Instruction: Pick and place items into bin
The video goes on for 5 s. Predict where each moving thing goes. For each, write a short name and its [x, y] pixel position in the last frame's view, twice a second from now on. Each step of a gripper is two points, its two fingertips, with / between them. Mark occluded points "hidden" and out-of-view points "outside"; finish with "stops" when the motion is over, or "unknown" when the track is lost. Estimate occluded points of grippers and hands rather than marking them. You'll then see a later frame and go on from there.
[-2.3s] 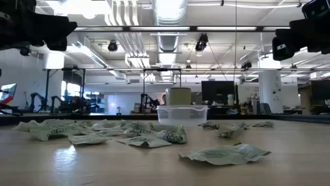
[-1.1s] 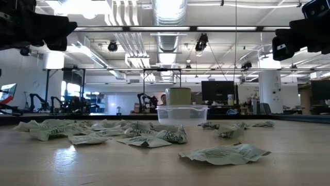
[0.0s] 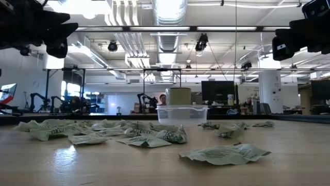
robot's left gripper: [79, 33]/[73, 27] [79, 45]/[72, 42] [82, 45]/[78, 42] [85, 43]/[82, 39] [81, 0]/outside outside [124, 28]/[122, 29] [120, 35]/[118, 36] stops
robot's right gripper: [288, 26]/[277, 32] [288, 25]/[276, 31] [280, 26]/[271, 33] outside/[273, 3] outside outside [241, 44]/[237, 45] [256, 87]/[253, 86] [261, 111]/[257, 109] [269, 127]/[264, 124] [268, 127]/[266, 126]

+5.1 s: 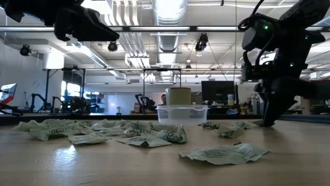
pale green snack packet: [263, 123] [239, 116] [214, 108] [190, 100] [188, 115] [188, 118] stops
pale green snack packet: [107, 125] [107, 125] [107, 125] [107, 125] [107, 125] [107, 125] [107, 124] [107, 123] [107, 122] [145, 75] [163, 79]
robot's left gripper: [119, 37]/[117, 39] [119, 36]/[118, 37] [119, 36]/[118, 37] [119, 36]/[118, 37] [119, 62]/[116, 66] [117, 91]/[113, 92] [112, 114]/[110, 115] [113, 126]/[111, 129] [115, 123]/[115, 123] [152, 73]/[152, 73] [168, 78]/[168, 78]
robot's right gripper: [265, 125]/[265, 125] [224, 93]/[224, 93] [198, 92]/[198, 92] [188, 99]/[188, 96] [197, 77]/[196, 76] [218, 67]/[216, 67] [222, 63]/[219, 64] stops

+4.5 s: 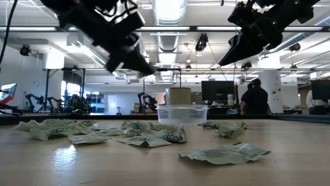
pale green snack packet: [148, 71] [164, 80] [177, 96] [177, 118] stops
pale green snack packet: [240, 126] [240, 126] [240, 126] [240, 126] [240, 126] [240, 126] [244, 126] [236, 116] [207, 89] [196, 85] [195, 93]
robot's left gripper: [154, 71]/[154, 71] [169, 79]/[169, 79] [183, 92]/[183, 93] [174, 89]/[175, 94] [153, 70]/[151, 73] [127, 66]/[125, 67] [121, 65]/[118, 66] stops
robot's right gripper: [222, 65]/[221, 65] [222, 65]/[221, 65] [222, 65]/[221, 65] [233, 74]/[231, 75] [239, 90]/[236, 91] [236, 117]/[229, 117] [245, 126]/[239, 126] [233, 119]/[233, 119] [194, 81]/[194, 81] [195, 86]/[195, 86] [190, 85]/[190, 85]

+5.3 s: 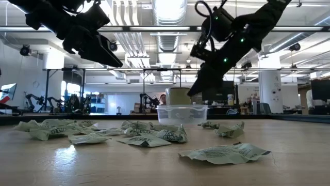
pale green snack packet: [195, 97] [193, 112] [190, 117] stops
pale green snack packet: [129, 124] [129, 124] [129, 124] [129, 124] [128, 124] [145, 105] [162, 85] [174, 84] [179, 109] [180, 116] [180, 117]
robot's left gripper: [122, 65]/[119, 66] [121, 68]/[118, 69] [129, 106]/[123, 110] [133, 123]/[127, 126] [130, 123]/[127, 125] [137, 106]/[137, 106] [169, 67]/[169, 67] [179, 80]/[179, 80] [180, 90]/[182, 91] [156, 85]/[156, 86] [127, 82]/[124, 82]
robot's right gripper: [188, 96]/[188, 95] [186, 95]/[186, 93] [194, 83]/[194, 82] [197, 83]/[197, 83] [197, 84]/[197, 83] [197, 84]/[197, 83] [202, 78]/[202, 78] [216, 71]/[216, 72] [218, 74]/[218, 75] [222, 79]/[220, 81] [221, 76]/[217, 79]

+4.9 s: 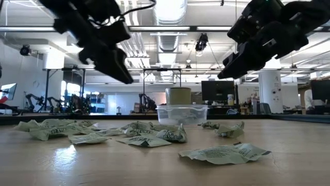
pale green snack packet: [209, 126] [210, 125] [212, 125] [214, 117] [214, 99] [203, 89] [192, 89] [189, 114] stops
pale green snack packet: [86, 125] [86, 125] [86, 125] [86, 125] [86, 125] [86, 125] [86, 125] [86, 125] [86, 125] [87, 125] [94, 120]
robot's left gripper: [130, 82]/[127, 83] [121, 72]/[118, 72] [122, 70]/[119, 70] [122, 71]/[119, 71] [122, 70]/[119, 71] [123, 70]/[120, 70] [123, 70]/[120, 70] [120, 74]/[117, 74] [99, 109]/[95, 111] [95, 122]/[90, 124] [93, 123]/[91, 123]
robot's right gripper: [222, 75]/[219, 77] [212, 106]/[208, 108] [216, 126]/[212, 127] [216, 128]/[215, 128] [214, 105]/[214, 105] [193, 66]/[193, 66] [189, 88]/[189, 88] [187, 81]/[188, 80] [195, 69]/[195, 69] [199, 69]/[199, 68] [200, 70]/[200, 70]

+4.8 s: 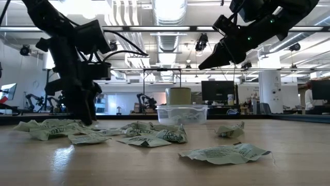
pale green snack packet: [88, 125] [103, 112] [145, 76] [167, 79] [171, 91] [173, 102] [175, 113] stops
pale green snack packet: [231, 128] [231, 128] [231, 128] [231, 128] [231, 128] [231, 128] [231, 128] [231, 128] [231, 127] [231, 126] [226, 122]
robot's left gripper: [94, 122]/[90, 124] [103, 114]/[103, 114] [152, 70]/[152, 70] [167, 82]/[167, 82] [181, 86]/[181, 87] [179, 86]/[180, 87] [177, 87]/[179, 90] [171, 96]/[172, 99] [171, 95]/[172, 99] [172, 91]/[172, 95] [172, 90]/[173, 94]
robot's right gripper: [200, 69]/[200, 69] [200, 70]/[200, 70] [202, 73]/[202, 73] [206, 71]/[206, 71] [208, 72]/[207, 72] [208, 73]/[208, 73] [212, 75]/[211, 75] [222, 76]/[218, 79] [231, 107]/[223, 111] [239, 125]/[228, 129] [231, 124]/[227, 125]

